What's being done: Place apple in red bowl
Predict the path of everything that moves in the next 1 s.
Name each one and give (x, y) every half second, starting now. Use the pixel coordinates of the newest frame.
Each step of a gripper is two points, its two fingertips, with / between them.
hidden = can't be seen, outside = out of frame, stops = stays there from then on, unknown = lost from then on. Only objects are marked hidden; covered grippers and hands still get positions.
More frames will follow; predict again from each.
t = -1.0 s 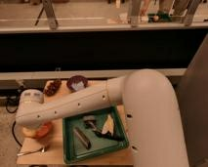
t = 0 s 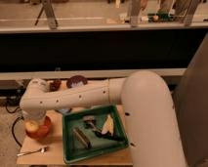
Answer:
robot's right gripper: (32, 122)/(30, 122) (31, 121)/(29, 121) (35, 123)/(26, 121)

